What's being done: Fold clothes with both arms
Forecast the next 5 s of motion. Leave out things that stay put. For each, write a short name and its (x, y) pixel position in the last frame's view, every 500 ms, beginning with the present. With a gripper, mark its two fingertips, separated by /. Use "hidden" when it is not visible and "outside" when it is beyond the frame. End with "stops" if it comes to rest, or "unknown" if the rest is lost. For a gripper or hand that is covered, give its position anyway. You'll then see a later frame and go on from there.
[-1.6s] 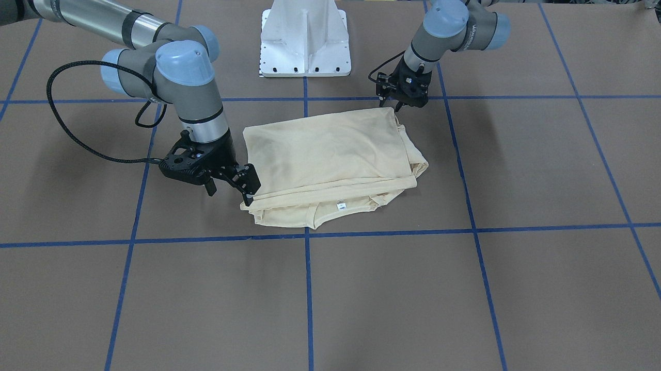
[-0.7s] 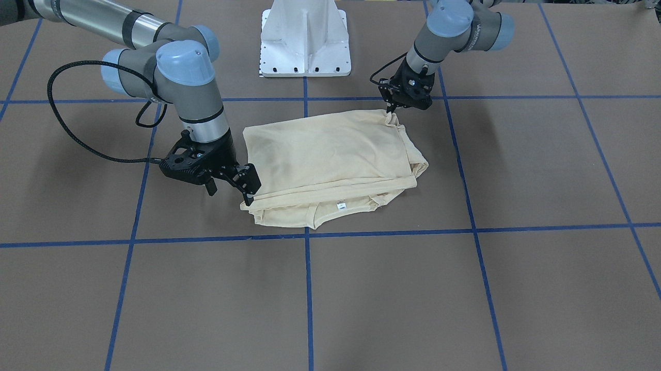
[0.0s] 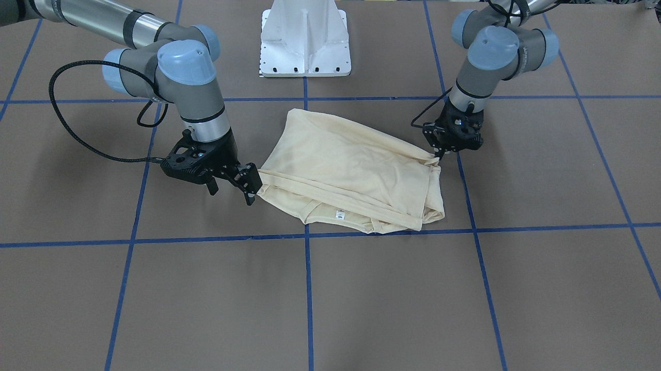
cream T-shirt: (351, 175) (364, 195) (378, 214) (390, 233) (390, 233) (390, 233) (388, 232) (382, 230) (375, 228) (361, 220) (341, 210)
robot's left gripper: (438, 157)/(438, 157) (462, 258)/(462, 258) (450, 299)/(445, 298) (464, 273)/(431, 257) (463, 256)/(425, 237) stops
robot's right gripper: (250, 204)/(216, 195) (251, 204)/(218, 194) (254, 204)/(220, 194) (289, 215)/(256, 203) (331, 214)/(301, 203) (331, 204)/(314, 198) (329, 202)/(314, 197) (327, 201)/(316, 197) (316, 197)/(315, 197) (276, 173)/(276, 173) (282, 166)/(270, 163)

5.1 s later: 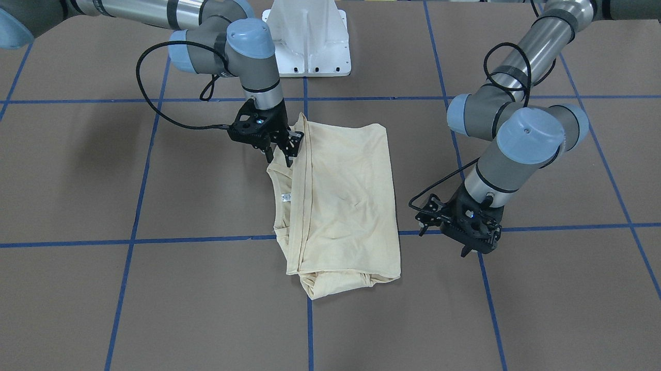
robot's left gripper: (461, 253)/(423, 234) (458, 250)/(421, 230) (457, 247)/(420, 228) (457, 247)/(420, 228) (456, 247)/(420, 228) (456, 247)/(420, 228) (456, 247)/(420, 228) (456, 247)/(419, 228) (457, 247)/(420, 227) (457, 247)/(420, 227) (450, 233)/(413, 216)
robot's right gripper: (291, 167)/(274, 163) (324, 181)/(290, 172) (314, 180)/(280, 173) (311, 178)/(277, 172) (313, 177)/(279, 171) (313, 175)/(279, 169) (311, 174)/(278, 168) (300, 168)/(266, 164) (279, 164)/(245, 159) (255, 163)/(219, 159) (262, 164)/(225, 161)

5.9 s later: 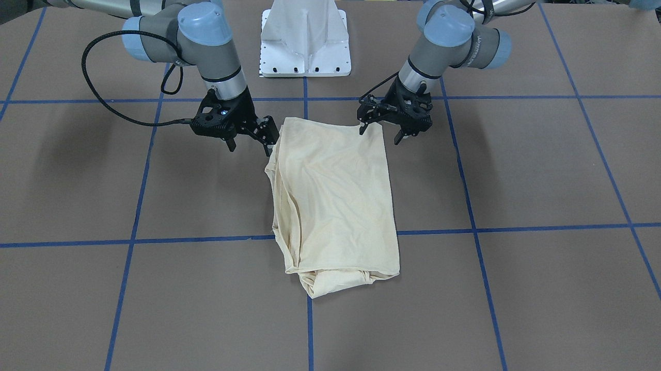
robot's left gripper: (392, 139)/(361, 131) (388, 137)/(364, 132) (386, 136)/(369, 133) (387, 135)/(370, 132) (386, 135)/(369, 133) (386, 135)/(369, 133) (386, 135)/(370, 132) (386, 132)/(369, 129) (386, 132)/(369, 129) (384, 132)/(370, 130) (376, 130)/(376, 130)

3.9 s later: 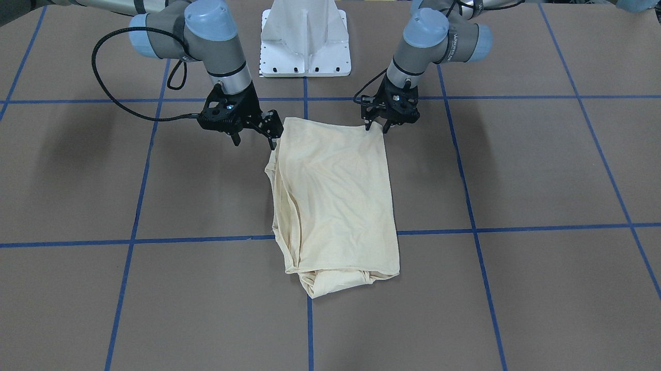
robot's right gripper: (273, 149)/(240, 146) (273, 149)/(240, 146) (273, 149)/(240, 145) (277, 146)/(245, 140) (281, 147)/(260, 138) (287, 151)/(272, 143) (287, 149)/(273, 141) (286, 147)/(276, 141) (286, 146)/(275, 140) (286, 146)/(276, 140) (284, 143)/(283, 143)

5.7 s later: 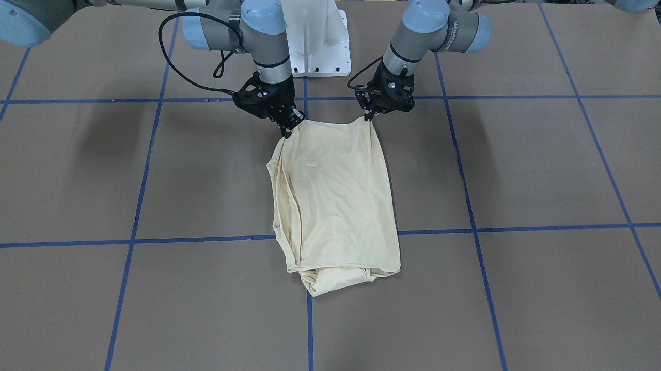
cream T-shirt: (335, 204) (324, 166) (319, 148) (321, 162) (322, 174) (323, 181) (324, 187) stops
robot's left gripper: (369, 120)/(369, 120) (356, 86)/(356, 86) (357, 64)/(356, 64) (362, 118)/(362, 118) (379, 155)/(379, 155) (386, 186)/(386, 186) (409, 201)/(393, 198) (450, 203)/(411, 188) stops
robot's right gripper: (288, 137)/(287, 137) (276, 101)/(276, 101) (269, 90)/(268, 89) (274, 142)/(273, 142) (275, 171)/(275, 170) (274, 202)/(273, 201) (275, 212)/(260, 205) (315, 186)/(281, 171) (332, 169)/(298, 160) (332, 183)/(298, 175) (323, 208)/(287, 201)

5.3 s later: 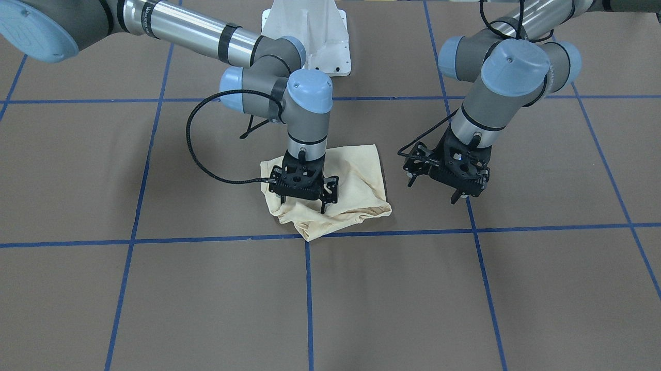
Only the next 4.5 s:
robot's left gripper: (451, 201)/(412, 185) (449, 197)/(410, 181) (456, 186)/(418, 170) (485, 167)/(446, 150) (532, 163)/(492, 144) (626, 150)/(581, 133) outside/(660, 105) outside outside outside
robot's right gripper: (316, 232)/(279, 227) (318, 261)/(278, 256) (273, 237)/(232, 232) (139, 196)/(92, 197) outside outside stops

